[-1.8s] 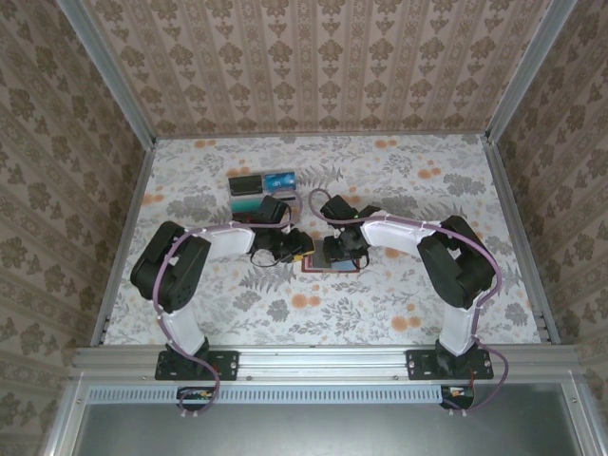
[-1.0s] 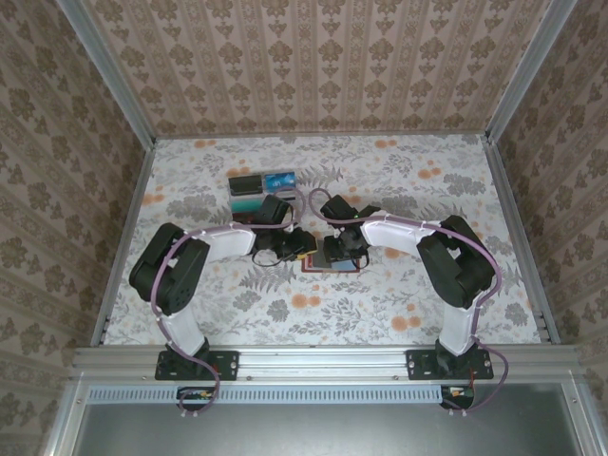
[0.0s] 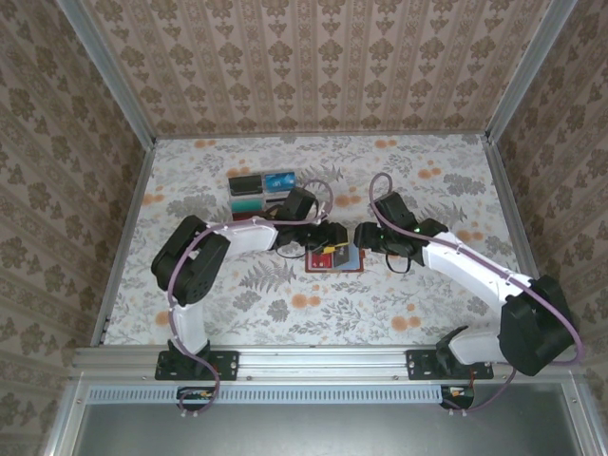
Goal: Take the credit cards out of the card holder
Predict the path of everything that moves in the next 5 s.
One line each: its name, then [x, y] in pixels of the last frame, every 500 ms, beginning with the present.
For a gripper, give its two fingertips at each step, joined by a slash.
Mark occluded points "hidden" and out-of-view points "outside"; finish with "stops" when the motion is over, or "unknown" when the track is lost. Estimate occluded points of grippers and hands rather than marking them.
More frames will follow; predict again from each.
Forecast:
robot's left gripper: [339, 247]/[348, 243] [330, 246]/[338, 241] [328, 251]/[334, 248] [329, 251]/[335, 247] [331, 253]/[335, 251] [335, 250]/[339, 248] [337, 248]/[337, 247] [331, 250]/[331, 250] [326, 249]/[326, 249] [302, 235]/[303, 235] [275, 204]/[275, 204]
robot's right gripper: [359, 238]/[377, 241] [349, 246]/[360, 247] [349, 252]/[354, 252] [350, 252]/[357, 253] [350, 253]/[356, 254] [350, 253]/[356, 254] [350, 253]/[356, 254] [350, 252]/[355, 253] [349, 251]/[355, 252] [346, 242]/[359, 244] [348, 208]/[376, 213]

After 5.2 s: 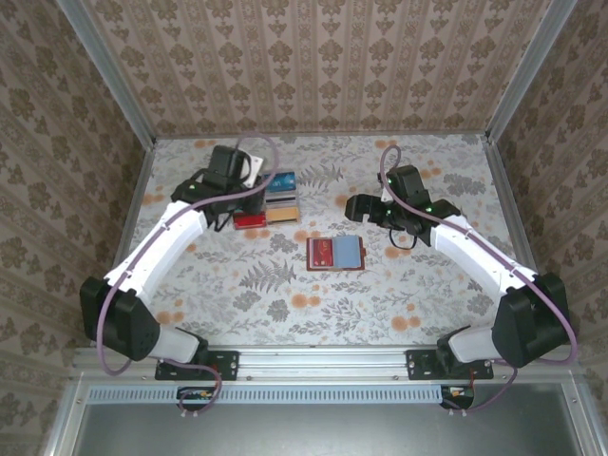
black credit card: hidden hidden hidden [244, 168] [245, 175] [246, 182] [246, 183] [246, 185] [246, 185] [246, 185] hidden
robot's left gripper: [256, 195]/[256, 195] [210, 165]/[211, 165] [228, 155]/[228, 155] [237, 176]/[237, 176] [241, 180]/[241, 180] [243, 179]/[243, 179] [243, 179]/[243, 179] [244, 177]/[245, 180] [248, 166]/[249, 172] [249, 158]/[263, 171] [278, 200]/[297, 208]
robot's right gripper: [350, 210]/[379, 215] [352, 211]/[380, 216] [349, 214]/[378, 219] [350, 214]/[379, 220] [349, 215]/[378, 221] [349, 216]/[378, 222] [348, 217]/[377, 223] [348, 217]/[377, 223] [347, 217]/[376, 223] [339, 226]/[368, 229] [330, 243]/[343, 247]

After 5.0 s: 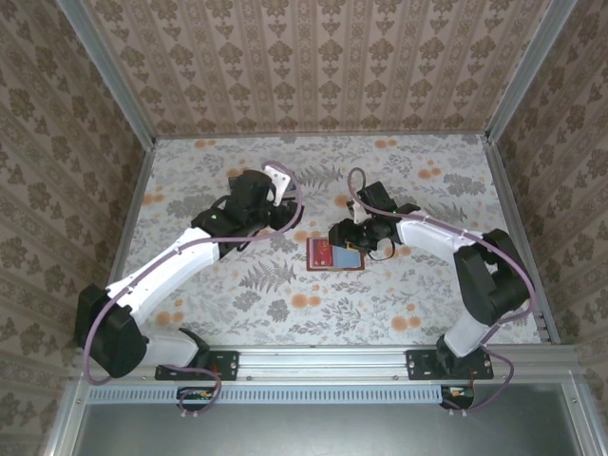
robot's left gripper: [278, 199]/[297, 207] [297, 242]/[315, 241] [310, 251]/[316, 249] [311, 255]/[313, 254] [310, 256]/[311, 256] [309, 256]/[311, 256] [309, 256]/[310, 255] [309, 255]/[310, 255] [309, 255]/[310, 255] [304, 256]/[308, 255] [312, 250]/[315, 249]
robot's right gripper: [330, 243]/[344, 247] [329, 253]/[336, 255] [331, 254]/[335, 255] [332, 251]/[336, 253] [332, 252]/[336, 254] [330, 252]/[334, 254] [329, 253]/[332, 255] [329, 253]/[331, 254] [328, 253]/[330, 254] [334, 254]/[334, 255] [339, 257]/[340, 257]

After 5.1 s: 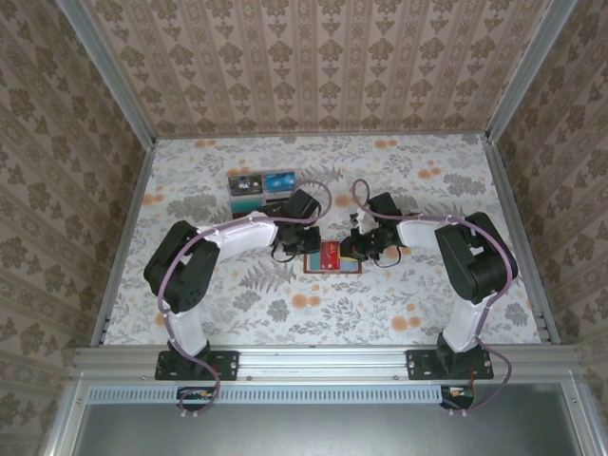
red credit card: [330, 256] [330, 254] [329, 252] [334, 235] [332, 210] [324, 197] [319, 193] [317, 197] [281, 204] [251, 202] [240, 198]
robot's left gripper: [312, 250]/[315, 249] [317, 254]/[317, 254] [317, 254]/[317, 254] [309, 249]/[318, 248] [281, 218]/[303, 204] [299, 201]/[311, 190] [313, 192]/[315, 189] [314, 192]/[314, 192] [279, 200]/[279, 200] [244, 198]/[244, 198] [240, 190]/[240, 190]
robot's right gripper: [338, 256]/[340, 257] [335, 253]/[339, 254] [336, 251]/[336, 251] [348, 243]/[348, 243] [341, 212]/[342, 212] [333, 193]/[333, 194] [328, 197]/[328, 197] [327, 199]/[328, 202] [342, 209]/[359, 219] [353, 221]/[380, 228] [352, 223]/[379, 230]

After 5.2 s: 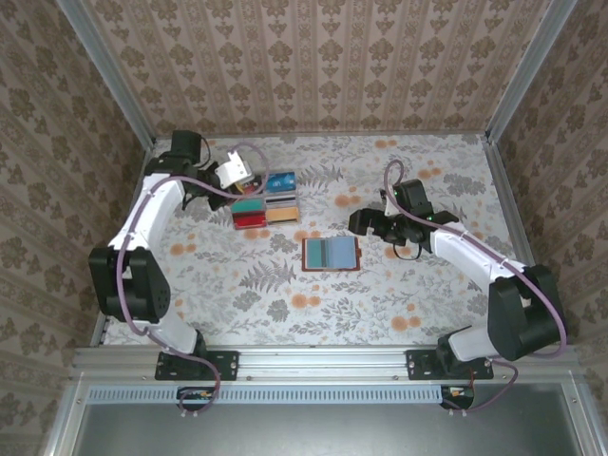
red credit card: [237, 197] [245, 212] [249, 217] [249, 215] [249, 215] [249, 215] hidden hidden [249, 215] stops
robot's left gripper: [242, 193]/[242, 194] [246, 212]/[246, 212] [249, 214]/[249, 214] [251, 212]/[251, 212] [250, 209]/[250, 214] [249, 187]/[250, 195] [237, 169]/[250, 177] [252, 210]/[268, 213] [257, 236]/[285, 235] [277, 245]/[298, 239] [308, 252]/[316, 247]
robot's right gripper: [352, 226]/[378, 233] [349, 222]/[375, 230] [347, 216]/[373, 226] [345, 213]/[371, 223] [345, 213]/[371, 223] [335, 221]/[361, 228] [316, 256]/[343, 251] [319, 258]/[344, 253] [328, 256]/[345, 251] [332, 253]/[346, 250] [332, 252]/[345, 249]

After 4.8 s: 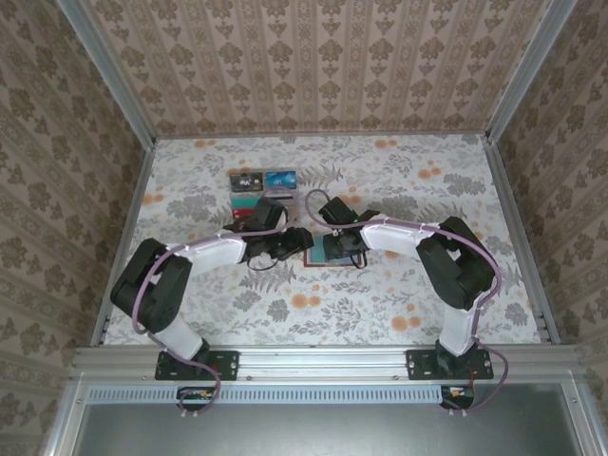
brown card holder: [334, 249] [334, 249] [333, 250] [333, 250] [333, 250] [326, 252] [318, 253] [312, 255] stops
robot's left gripper: [300, 251]/[311, 245] [309, 251]/[316, 247] [308, 255]/[315, 251] [310, 254]/[315, 252] [317, 249]/[318, 249] [303, 251]/[303, 251] [310, 250]/[319, 247] [305, 245]/[313, 240] [303, 247]/[308, 243] [304, 252]/[309, 249] [306, 253]/[311, 250]
robot's right gripper: [332, 252]/[345, 249] [332, 251]/[344, 249] [332, 251]/[345, 249] [332, 251]/[344, 249] [332, 251]/[344, 248] [331, 241]/[348, 239] [342, 233]/[360, 234] [342, 234]/[357, 236] [328, 244]/[336, 245] [323, 245]/[329, 245] [324, 249]/[330, 250]

